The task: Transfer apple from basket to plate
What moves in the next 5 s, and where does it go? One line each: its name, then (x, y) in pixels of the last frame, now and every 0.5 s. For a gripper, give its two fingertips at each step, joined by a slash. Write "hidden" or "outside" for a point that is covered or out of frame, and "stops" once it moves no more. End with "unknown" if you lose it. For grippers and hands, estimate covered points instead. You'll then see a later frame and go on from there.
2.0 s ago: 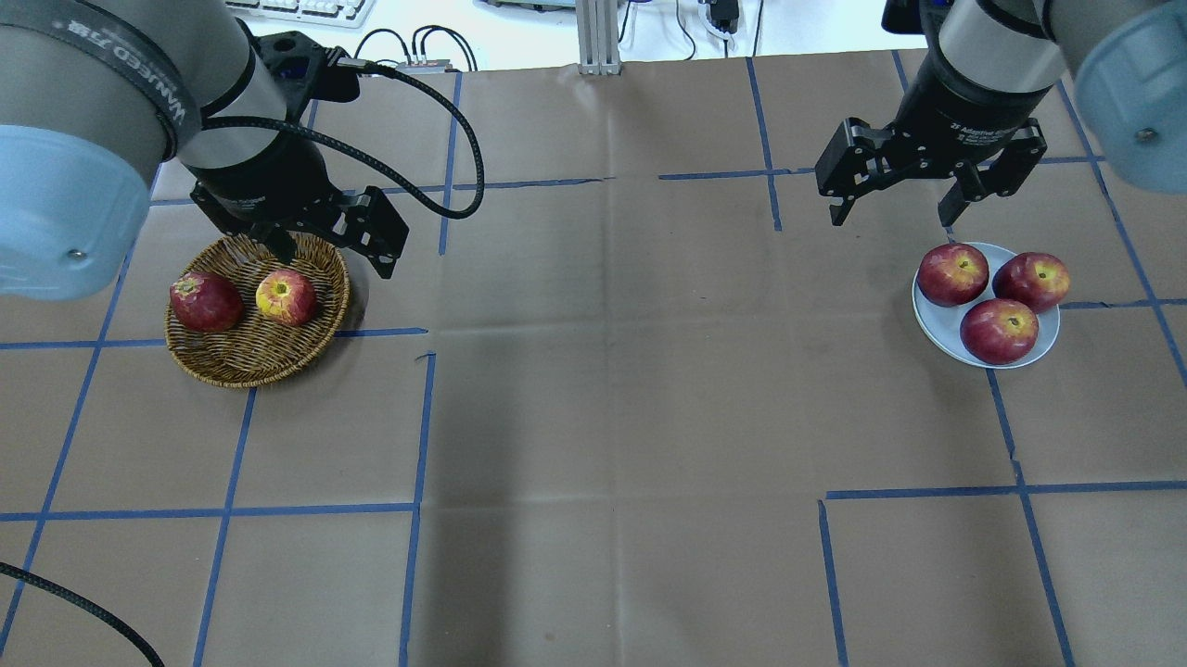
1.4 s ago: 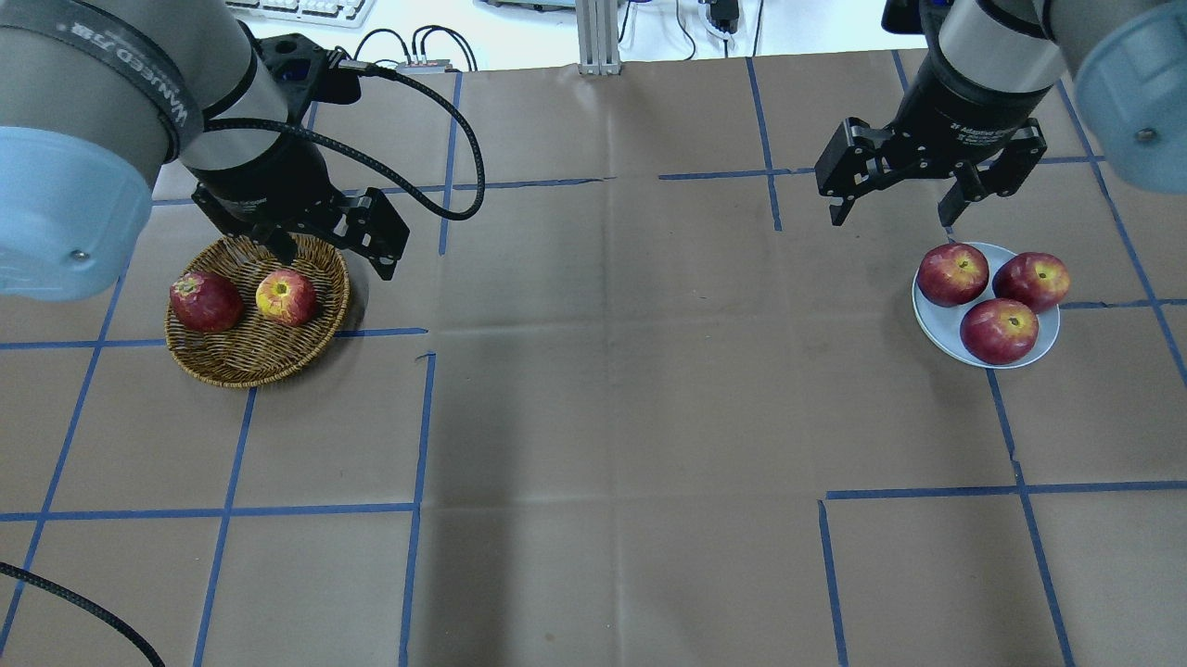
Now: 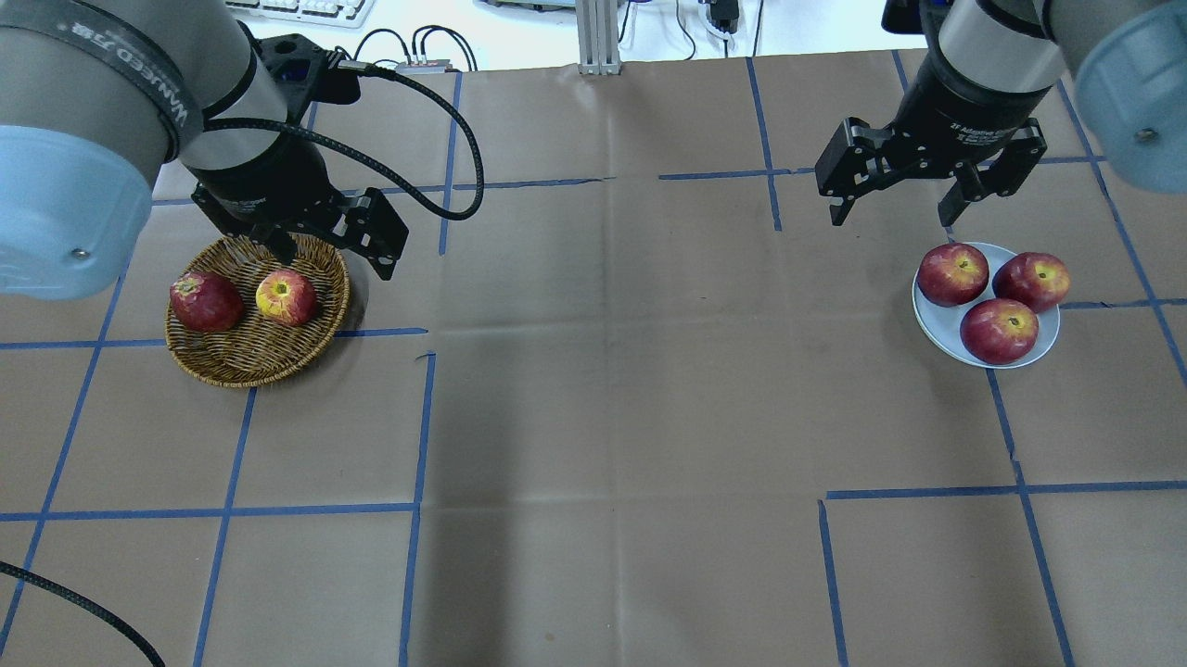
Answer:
yellow-red apple: (284, 298) (284, 298) (284, 298) (284, 298) (284, 298) (284, 300) (280, 297) (318, 270) (442, 246) (522, 273) (589, 294)
robot's left gripper: (296, 258)/(387, 270) (294, 258)/(383, 272) (264, 257)/(338, 276) (252, 263)/(310, 285) (261, 269)/(314, 291) (266, 285)/(316, 306) (271, 299)/(303, 311) (299, 264)/(332, 273) (434, 247)/(471, 250) (543, 282)/(581, 282) (575, 296)/(612, 295)

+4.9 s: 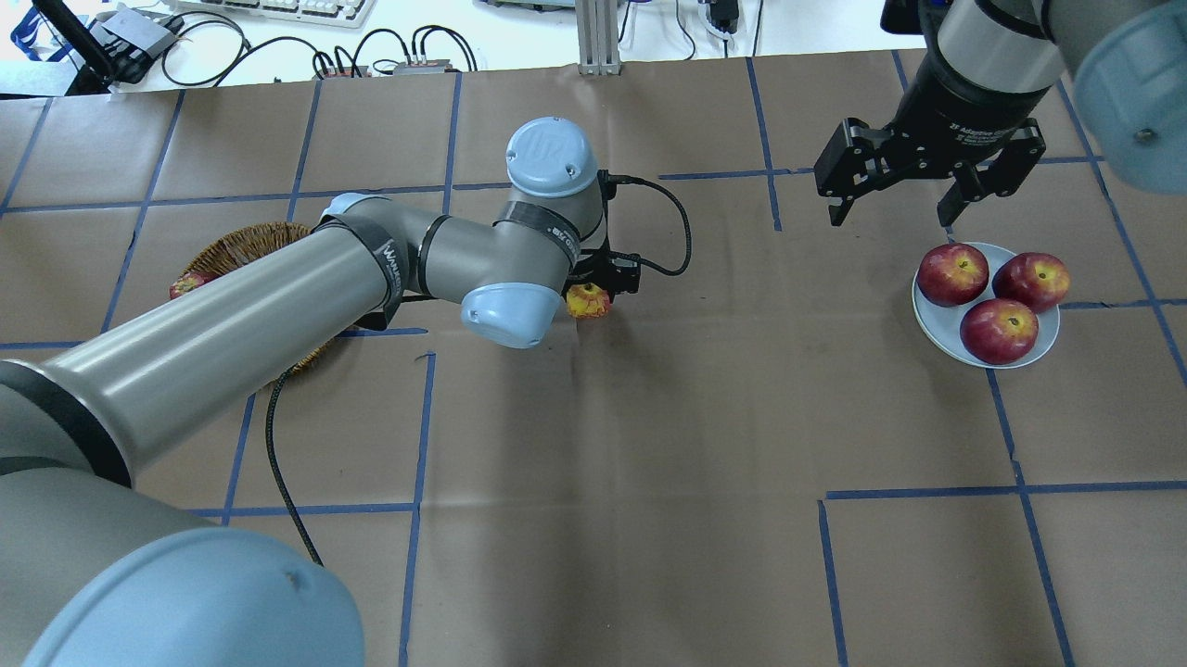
robot's left gripper: (570, 296)/(608, 295) (586, 295)/(623, 295) (585, 300)/(631, 299) (565, 269)/(632, 265) (476, 194)/(551, 194) (375, 180)/(458, 183) (292, 218)/(385, 223) (288, 294)/(380, 302) stops
robot's right gripper: (838, 216)/(937, 218) (838, 216)/(937, 218) (838, 216)/(937, 218) (838, 216)/(937, 218) (836, 217)/(935, 219) (797, 196)/(892, 206) (671, 210)/(756, 206) (593, 243)/(667, 240) (580, 270)/(646, 267) (584, 294)/(647, 291) (585, 288)/(638, 286)

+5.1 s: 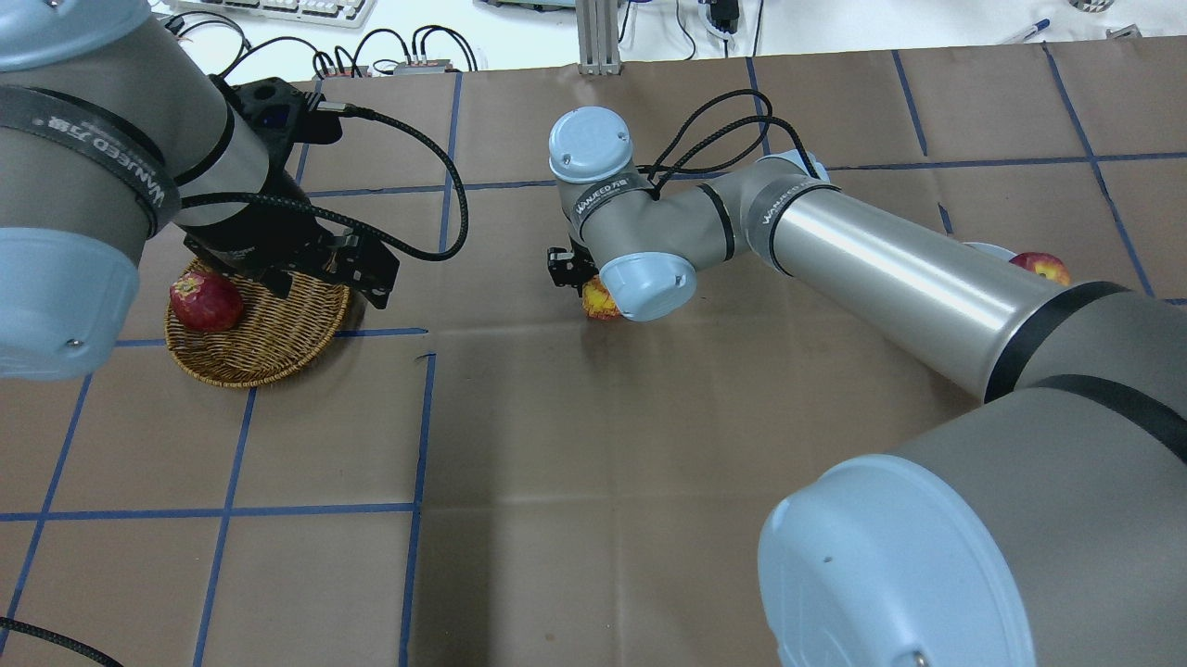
yellow-red apple: (606, 293) (637, 262) (707, 239) (860, 235) (1014, 231) (1036, 254) (1027, 263) (1019, 269) stops
robot's right gripper: (587, 288)/(637, 286) (597, 266)/(634, 265) (694, 217)/(734, 215) (884, 184)/(927, 178) (1002, 226)/(1042, 217) (1002, 256)/(1041, 248) (994, 265)/(1032, 257) (987, 268)/(1039, 258) (1003, 227)/(1077, 212) (957, 196)/(1043, 183) (844, 200)/(939, 188)

